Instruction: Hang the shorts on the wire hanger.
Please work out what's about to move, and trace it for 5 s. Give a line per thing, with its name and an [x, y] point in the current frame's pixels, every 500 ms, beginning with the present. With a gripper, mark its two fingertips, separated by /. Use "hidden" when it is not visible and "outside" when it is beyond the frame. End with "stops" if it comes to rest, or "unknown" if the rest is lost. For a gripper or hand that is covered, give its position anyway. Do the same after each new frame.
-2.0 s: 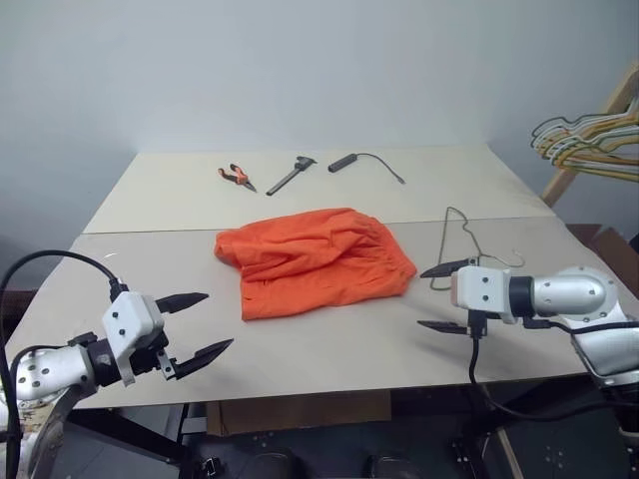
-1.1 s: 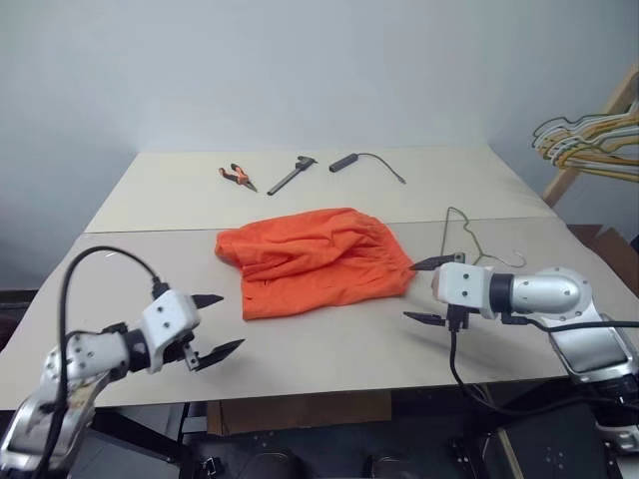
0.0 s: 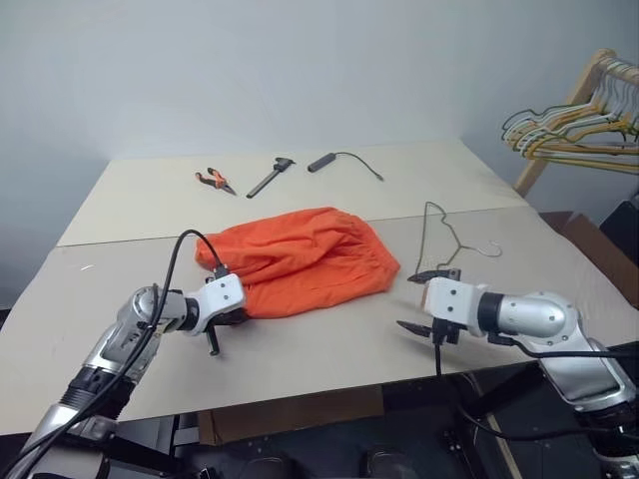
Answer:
orange shorts: [299, 263] [279, 271] [268, 278] [260, 282] [240, 319] [242, 328] [239, 335] [226, 342] [233, 339] [227, 342] [225, 343]
green wire hanger: [442, 243] [440, 242] [443, 243] [444, 243] [441, 243] [440, 243] [435, 242] [419, 236] [451, 249] [440, 246] [436, 245]
left gripper: [249, 313]/[251, 317] [211, 319]/[213, 323] [183, 330]/[184, 335] [168, 344]/[169, 348] [141, 417]/[142, 428] [156, 390]/[158, 429] [207, 298]/[220, 355] [229, 308]/[240, 363] [224, 317]/[235, 371] [227, 312]/[238, 365] [237, 310]/[248, 366]
right gripper: [406, 279]/[396, 321] [379, 273]/[380, 313] [362, 286]/[365, 311] [356, 314]/[357, 318] [360, 347]/[361, 355] [377, 318]/[381, 339] [372, 249]/[379, 256] [379, 265]/[380, 270] [428, 284]/[435, 292] [412, 267]/[421, 276] [412, 269]/[417, 275]

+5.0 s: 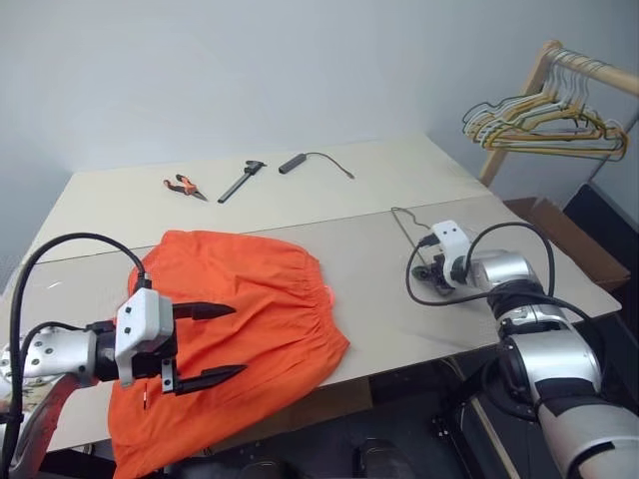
green wire hanger: [436, 245] [427, 245] [344, 171] [285, 164] [280, 173] [283, 176] [242, 138] [256, 144] [262, 145] [270, 146] [384, 249]
left gripper: [237, 310]/[248, 366] [247, 301]/[258, 356] [242, 219]/[267, 229] [259, 157]/[263, 160] [247, 165]/[251, 168] [254, 165]/[258, 168] [189, 145]/[194, 150] [202, 152]/[207, 156] [215, 164]/[220, 173] [233, 179]/[238, 195] [247, 290]/[257, 334]
right gripper: [412, 269]/[417, 275] [416, 269]/[418, 273] [361, 229]/[362, 232] [318, 233]/[318, 237] [318, 235]/[318, 238] [329, 233]/[308, 270] [367, 264]/[365, 291] [310, 270]/[308, 294] [303, 268]/[300, 283] [296, 266]/[295, 270] [397, 317]/[397, 321]

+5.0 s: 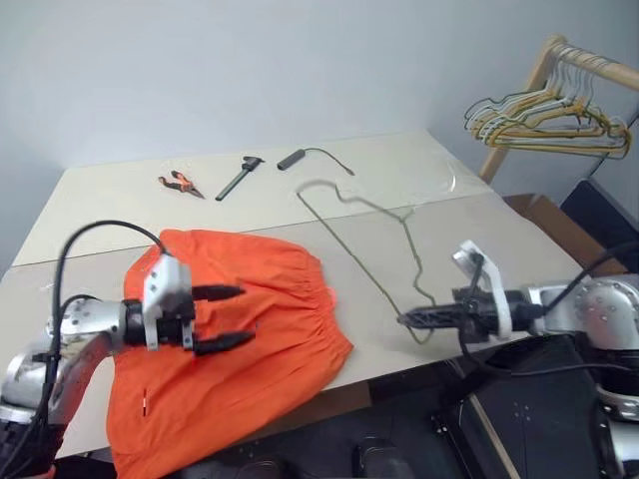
orange shorts: [225, 343] [224, 344] [227, 342] [229, 341] [228, 340] [230, 337] [229, 327] [223, 319] [215, 330] [210, 338] [210, 339]
green wire hanger: [384, 249] [401, 306] [392, 302] [367, 296] [352, 282] [344, 273] [334, 249] [315, 223] [296, 235] [281, 245] [278, 247]
left gripper: [247, 290]/[257, 334] [247, 317]/[251, 366] [247, 322]/[253, 372] [245, 325]/[254, 375] [248, 323]/[259, 371] [253, 319]/[264, 367] [257, 318]/[267, 366] [235, 208]/[259, 250] [234, 213]/[241, 255] [237, 227]/[232, 263] [236, 250]/[234, 258]
right gripper: [397, 317]/[397, 321] [421, 361]/[422, 365] [414, 357]/[415, 361] [399, 348]/[400, 352] [384, 325]/[385, 329] [378, 320]/[379, 324] [365, 297]/[366, 301] [353, 276]/[354, 279] [345, 279]/[346, 282] [338, 280]/[338, 283] [337, 280]/[337, 283]

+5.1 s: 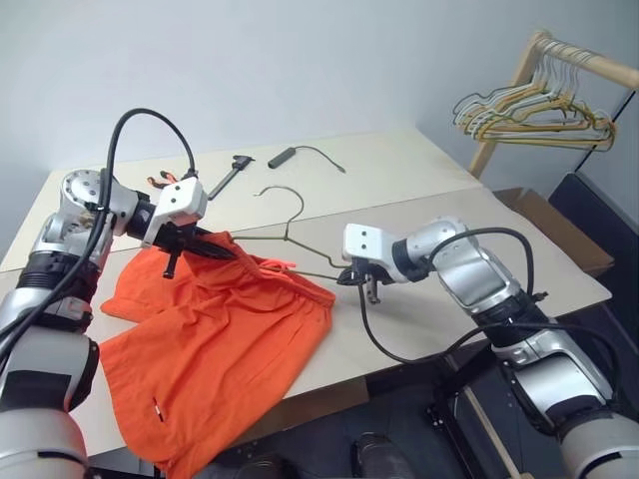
orange shorts: [210, 339] [210, 337] [205, 329] [203, 325] [211, 325] [229, 326] [239, 328] [242, 329] [245, 327] [248, 322] [253, 317]
green wire hanger: [278, 247] [277, 245] [266, 216] [260, 205] [253, 211] [242, 227] [237, 242] [235, 245] [237, 249] [242, 247] [252, 242]
left gripper: [236, 254]/[235, 257] [234, 248]/[233, 251] [223, 226]/[222, 229] [216, 218]/[215, 221] [209, 227]/[208, 230] [196, 242]/[195, 245] [191, 253]/[190, 256] [191, 258]/[190, 261] [193, 259]/[192, 262] [197, 252]/[196, 255] [208, 242]/[207, 245]
right gripper: [336, 279]/[336, 282] [359, 249]/[350, 283] [372, 272]/[351, 295] [318, 289]/[303, 303] [318, 291]/[317, 295] [336, 279]/[336, 283] [343, 271]/[343, 275] [347, 271]/[347, 275] [347, 261]/[347, 264] [338, 247]/[337, 253] [327, 237]/[323, 253]

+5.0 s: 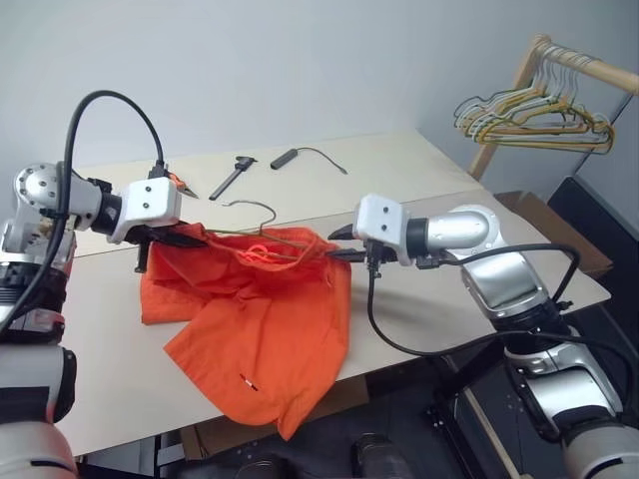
orange shorts: [253, 317] [251, 316] [251, 316] [257, 310] [302, 294] [397, 267] [488, 231] [523, 217] [529, 230] [535, 235] [539, 236]
green wire hanger: [252, 242] [256, 242] [257, 242] [270, 233] [338, 219] [463, 205] [571, 171] [605, 146] [623, 167] [630, 177] hidden
left gripper: [208, 242]/[207, 245] [213, 237]/[212, 239] [217, 237]/[216, 239] [213, 213]/[217, 235] [213, 165]/[227, 215] [246, 148]/[271, 195] [300, 150]/[332, 195] [316, 166]/[353, 206] [320, 175]/[356, 217] [324, 181]/[358, 226] [308, 186]/[341, 229]
right gripper: [327, 237]/[323, 253] [328, 246]/[322, 262] [323, 246]/[313, 262] [328, 248]/[326, 255] [379, 245]/[378, 250] [473, 231]/[473, 236] [555, 194]/[555, 199] [592, 163]/[594, 168] [630, 176]/[633, 183] [633, 176]/[637, 190] outside

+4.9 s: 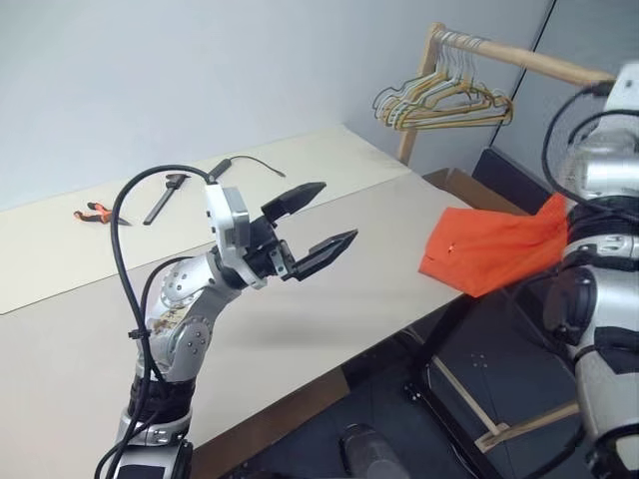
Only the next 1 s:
orange shorts: [537, 235] [546, 242] [602, 300]
left gripper: [326, 184]/[358, 230] [237, 197]/[273, 228] [164, 249]/[208, 270]
right gripper: outside [475, 83]/[504, 99] [337, 215]/[323, 254]

